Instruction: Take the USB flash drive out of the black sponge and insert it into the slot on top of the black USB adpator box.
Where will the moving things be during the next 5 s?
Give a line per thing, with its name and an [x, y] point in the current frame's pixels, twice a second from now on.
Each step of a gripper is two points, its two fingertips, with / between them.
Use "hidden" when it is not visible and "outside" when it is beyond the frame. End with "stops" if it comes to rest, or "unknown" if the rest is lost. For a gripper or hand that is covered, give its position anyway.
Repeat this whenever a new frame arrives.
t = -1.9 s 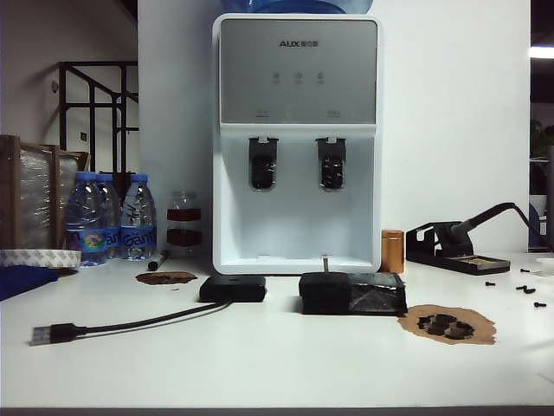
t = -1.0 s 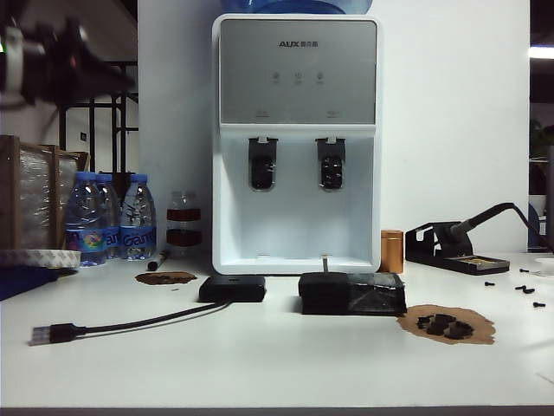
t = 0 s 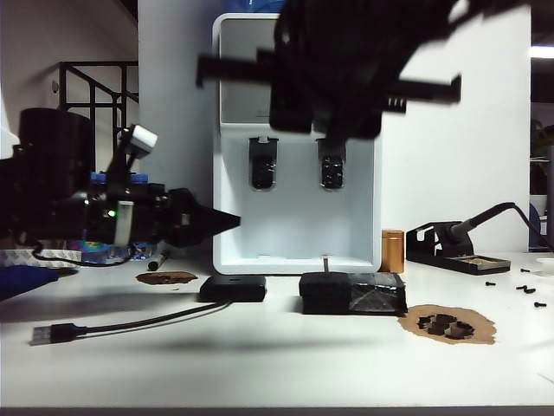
robot's left gripper: [237, 220]/[237, 220] [285, 223]/[285, 223] [306, 239]/[306, 239] [308, 263]/[308, 263] [309, 263]/[309, 263] [303, 257]/[303, 257] [306, 257]/[306, 257] [305, 266]/[305, 266] [304, 268]/[304, 268] [302, 268]/[302, 268] [306, 278]/[306, 278]
robot's right gripper: [318, 123]/[325, 123] [322, 147]/[343, 149] [312, 184]/[358, 190] [292, 228]/[328, 231] [304, 237]/[337, 240] [310, 241]/[336, 243] [306, 238]/[331, 240] [306, 240]/[331, 241] [314, 245]/[340, 245] [325, 248]/[329, 248] [326, 243]/[328, 243]

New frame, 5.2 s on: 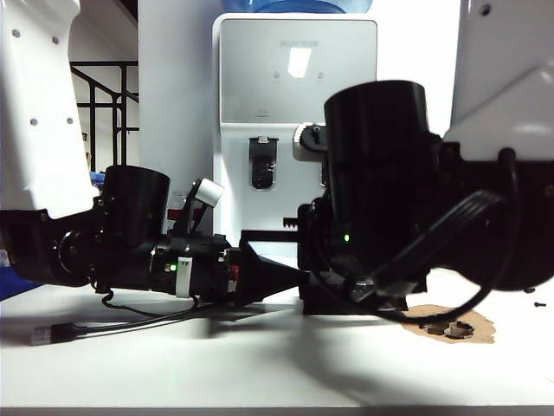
silver USB flash drive: hidden [324, 266] [324, 266] hidden hidden hidden hidden hidden hidden [298, 132] [280, 103]
black USB cable: [128, 325] [128, 325] [128, 325] [128, 325] [128, 325] [128, 325] [128, 325] [128, 325] [128, 325] [131, 327] [140, 332]
robot's left gripper: [306, 279]/[306, 279] [306, 279]/[306, 279] [306, 279]/[306, 279] [305, 281]/[305, 281] [305, 281]/[305, 281] [305, 281]/[305, 281] [305, 281]/[305, 281] [305, 281]/[305, 281] [301, 262]/[301, 262] [279, 258]/[279, 258] [315, 279]/[315, 279]
robot's right gripper: [325, 238]/[328, 238] [317, 123]/[319, 123] [286, 196]/[308, 199] [297, 206]/[339, 209] [298, 254]/[337, 254] [311, 259]/[341, 259] [326, 264]/[330, 264] [328, 225]/[332, 225] [302, 144]/[306, 144] [285, 106]/[287, 108] [266, 86]/[268, 88]

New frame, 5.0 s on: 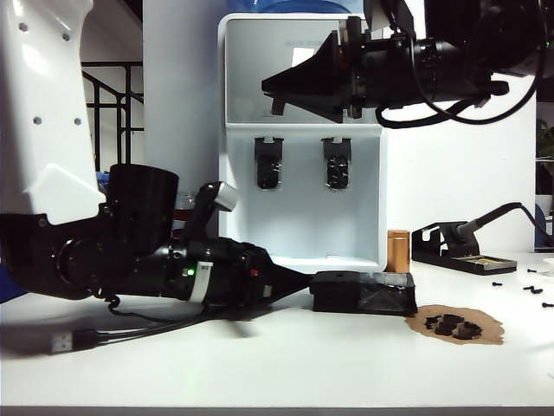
silver USB flash drive: [280, 102] [281, 106] [285, 60] [288, 1] hidden [255, 118] [236, 202] [240, 247] [233, 250] [232, 269] [238, 266]
black taped sponge: [364, 293] [418, 300] [432, 302] [441, 304] [480, 309] stops
black USB cable: [140, 332] [151, 341] stops
robot's left gripper: [316, 279]/[316, 279] [392, 265]/[392, 265] [381, 235]/[381, 235] [402, 290]/[402, 290] [307, 191]/[307, 191] [61, 134]/[61, 134] outside outside outside outside outside
robot's right gripper: [266, 86]/[268, 89] [268, 91]/[269, 93] [269, 92]/[270, 94] outside outside [241, 98]/[241, 100] [208, 196]/[209, 197] [227, 243]/[227, 243] [215, 236]/[215, 236] [214, 257]/[214, 256] [221, 254]/[222, 253]

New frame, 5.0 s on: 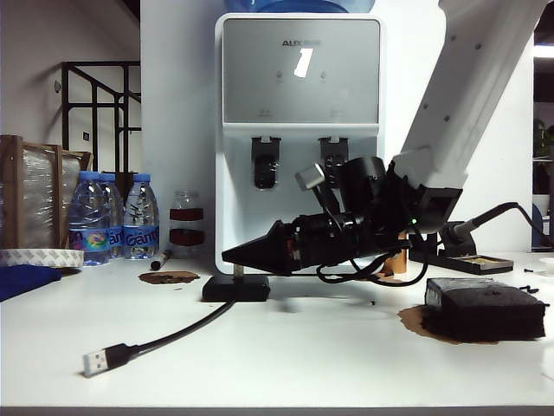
robot's left gripper: outside [16, 113]/[16, 113] [36, 124]/[36, 124] [43, 166]/[43, 166] [48, 152]/[48, 152] [47, 166]/[47, 166] [47, 166]/[47, 166] [47, 165]/[47, 165] [47, 165]/[47, 165] [47, 165]/[47, 165] outside
robot's right gripper: [221, 254]/[222, 253] [221, 257]/[221, 257] [216, 262]/[217, 261] [224, 259]/[225, 259] [217, 263]/[217, 262] [222, 272]/[223, 271] [224, 275]/[224, 275] [229, 278]/[230, 278] [221, 279]/[228, 277] [218, 250]/[225, 251] [220, 181]/[228, 184]

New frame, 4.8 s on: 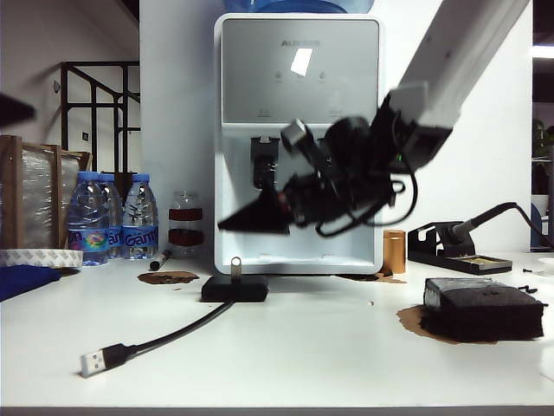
robot's left gripper: [30, 113]/[30, 113] outside outside outside outside outside outside stops
robot's right gripper: [218, 228]/[226, 230] [250, 97]/[251, 97] [351, 23]/[353, 23] outside outside outside outside outside stops

